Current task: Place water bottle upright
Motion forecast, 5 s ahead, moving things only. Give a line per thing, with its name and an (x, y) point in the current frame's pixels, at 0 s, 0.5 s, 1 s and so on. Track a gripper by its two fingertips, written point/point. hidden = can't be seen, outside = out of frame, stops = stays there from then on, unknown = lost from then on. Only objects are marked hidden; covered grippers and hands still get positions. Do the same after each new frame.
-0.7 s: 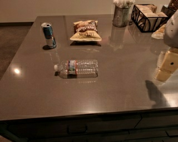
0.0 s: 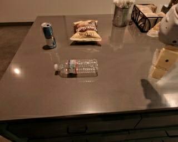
clear plastic water bottle: (77, 67) (77, 67) (77, 67) (77, 67) (77, 67) (77, 67) (77, 67) (76, 65) (73, 54) (72, 42) (75, 38)
robot gripper with tan fingers: (151, 80)/(154, 63) (121, 80)/(122, 63) (92, 80)/(91, 62) (83, 81)/(84, 63) (75, 81)/(76, 63) (70, 81)/(71, 63) (70, 77)/(71, 63) (69, 73)/(70, 61) (66, 60)/(67, 49) (63, 46)/(65, 36) (66, 40)/(69, 30)

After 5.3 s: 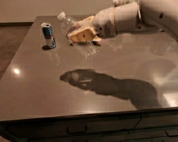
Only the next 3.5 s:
clear plastic water bottle: (78, 37) (81, 39) (81, 43) (83, 47) (83, 49) stops
robot gripper with tan fingers: (68, 37)/(72, 27) (72, 40)/(77, 30) (73, 43)/(79, 34) (75, 46)/(81, 38) (75, 49)/(81, 40) (75, 50)/(82, 41) (73, 52)/(84, 39) (73, 53)/(85, 38)

